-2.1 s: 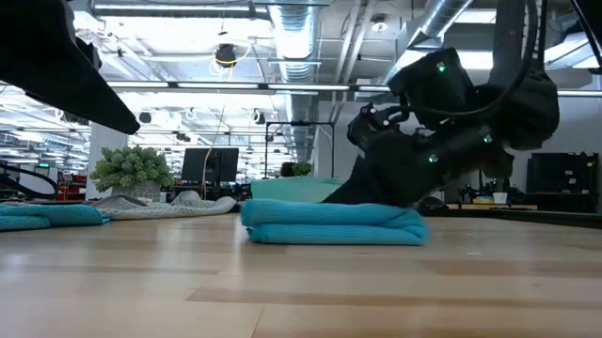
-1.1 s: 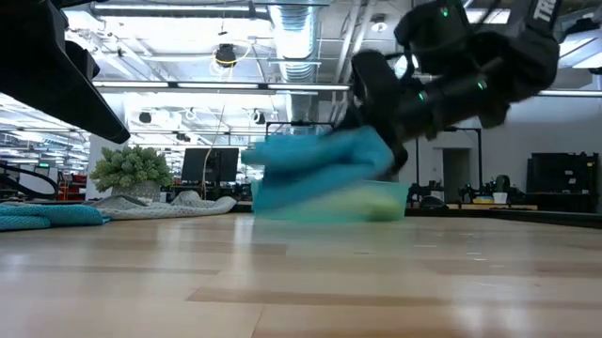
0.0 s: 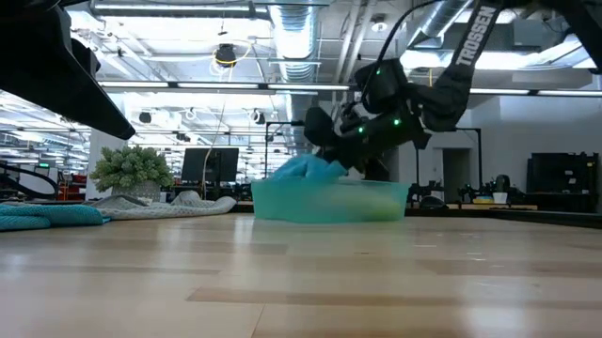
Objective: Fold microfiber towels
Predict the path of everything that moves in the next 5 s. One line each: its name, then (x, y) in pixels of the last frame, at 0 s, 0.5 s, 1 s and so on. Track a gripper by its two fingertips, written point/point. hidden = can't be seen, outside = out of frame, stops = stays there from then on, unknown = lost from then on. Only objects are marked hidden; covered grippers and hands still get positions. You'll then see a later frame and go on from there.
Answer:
folded blue microfiber towel: (310, 180) (325, 199) (329, 202) (331, 201) (337, 204) stops
turquoise microfiber towel: (45, 217) (45, 217) (45, 217) (45, 217) (45, 217) (45, 217) (45, 217) (55, 223) (55, 223) (55, 222) (50, 201)
robot's left gripper: (132, 133)/(125, 129) (136, 131)/(130, 127) (136, 131)/(130, 126) (134, 95)/(128, 82) outside outside outside (120, 143)/(87, 137) outside outside outside
robot's right gripper: (307, 167)/(309, 168) (310, 190)/(320, 193) (325, 162)/(342, 166) (333, 200)/(342, 199) (340, 119)/(351, 123) (336, 101)/(347, 109) (335, 97)/(345, 108) (337, 69)/(345, 87) (280, 52)/(288, 80) (210, 44)/(224, 83) (211, 35)/(225, 76)

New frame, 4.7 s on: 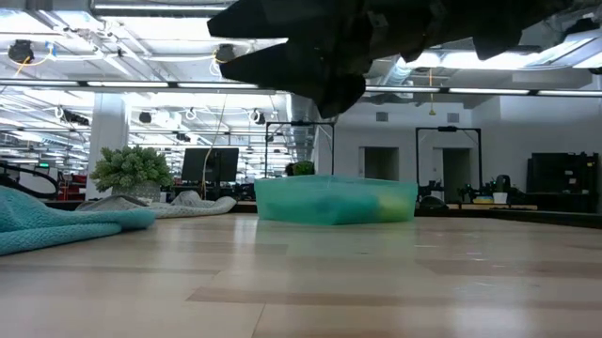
turquoise microfiber towel: (55, 222) (47, 188) (36, 160) (38, 161) (41, 163) (42, 164) (52, 151) (116, 104) (247, 131) (378, 159) (406, 164)
robot's left gripper: outside outside outside outside outside outside outside outside (101, 44)/(94, 44) (110, 94)/(72, 100) (104, 174)/(42, 195)
robot's right gripper: (211, 31)/(224, 73) (211, 48)/(224, 81) outside/(189, 33) outside/(36, 91) outside outside outside outside outside outside outside

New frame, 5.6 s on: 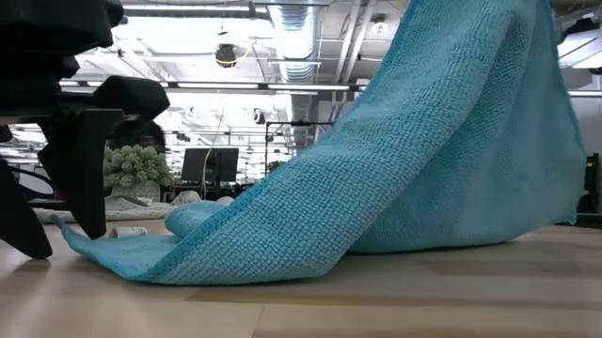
turquoise microfiber towel: (406, 164) (412, 158) (393, 144) (357, 127) (353, 66) (366, 66) (340, 100) (331, 119) (325, 148) (335, 192) (348, 205)
robot's left gripper: (103, 240)/(55, 260) (87, 261)/(84, 263) (140, 54)/(140, 54) (182, 28)/(182, 28) outside outside outside outside (74, 69)/(74, 69) (143, 104)/(143, 104) (162, 144)/(162, 144)
robot's right gripper: outside outside outside outside outside outside outside (476, 13)/(476, 13) (571, 38)/(571, 38) (545, 127)/(545, 127) (554, 178)/(554, 178)

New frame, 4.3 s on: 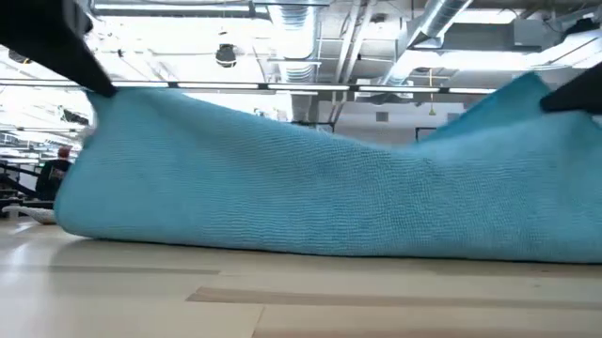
turquoise microfiber towel: (329, 188) (347, 199) (348, 217) (353, 224) (360, 229) (366, 234) (367, 235) (367, 235) (364, 235) (359, 235) (354, 235)
robot's left gripper: (116, 94)/(116, 94) (160, 129)/(160, 129) (173, 157)/(173, 157) (184, 171)/(184, 171) (209, 153)/(213, 151) (202, 202)/(202, 202) (231, 112)/(231, 112) (195, 236)/(195, 236) (175, 241)/(175, 241) (188, 204)/(188, 204) (192, 198)/(192, 198)
robot's right gripper: (544, 103)/(544, 103) (557, 158)/(557, 158) (544, 202)/(545, 202) (552, 209)/(553, 209) (559, 214)/(560, 215) (585, 217)/(590, 217) (535, 145)/(538, 155) (570, 250)/(569, 250) outside (599, 167)/outside (550, 232)/(597, 244)

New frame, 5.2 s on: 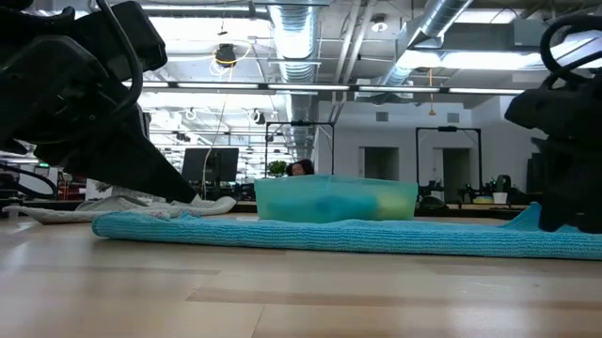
turquoise microfiber towel: (353, 235) (354, 235) (372, 230) (339, 219) (277, 218) (241, 212) (222, 209) (202, 205) (201, 209) (198, 218) (197, 219)
robot's left gripper: (193, 197)/(193, 197) (195, 194)/(195, 194) (192, 191)/(192, 191) (148, 174)/(148, 174) (121, 204)/(121, 204) (119, 217)/(119, 217) (124, 212)/(124, 212) (124, 211)/(124, 211) (126, 209)/(126, 209) (118, 217)/(118, 217) (100, 229)/(100, 229)
robot's right gripper: (543, 236)/(585, 248) (562, 246)/(569, 247) (527, 190)/(529, 190) (381, 148)/(382, 149) (287, 150)/(288, 150) (220, 133)/(222, 134) (182, 127)/(184, 128) (175, 121)/(181, 126) (163, 110)/(189, 132) (154, 104)/(190, 134) (151, 131)/(189, 142)

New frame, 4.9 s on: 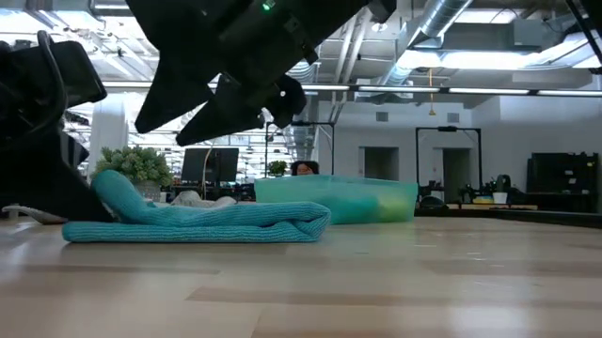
turquoise microfiber towel: (198, 219) (197, 221) (195, 223) (196, 225) (203, 225) (209, 226) (217, 226) (224, 224) (222, 213) (215, 205) (188, 207)
robot's left gripper: (109, 224)/(109, 224) (76, 186)/(76, 186) (145, 121)/(145, 121) (99, 223)/(99, 223) (107, 205)/(107, 205) (143, 145)/(143, 145) (125, 222)/(125, 222) (141, 231)/(141, 231) (145, 227)/(145, 227) (158, 222)/(158, 222) (171, 213)/(171, 213)
robot's right gripper: (143, 127)/(183, 140) (149, 181)/(182, 184) (146, 222)/(177, 220) (215, 197)/(242, 198) (280, 213)/(314, 211) (290, 180)/(320, 183) (289, 225)/(319, 230) (307, 230)/(308, 230) (270, 188)/(272, 189) (257, 143)/(260, 145) (206, 120)/(211, 124)

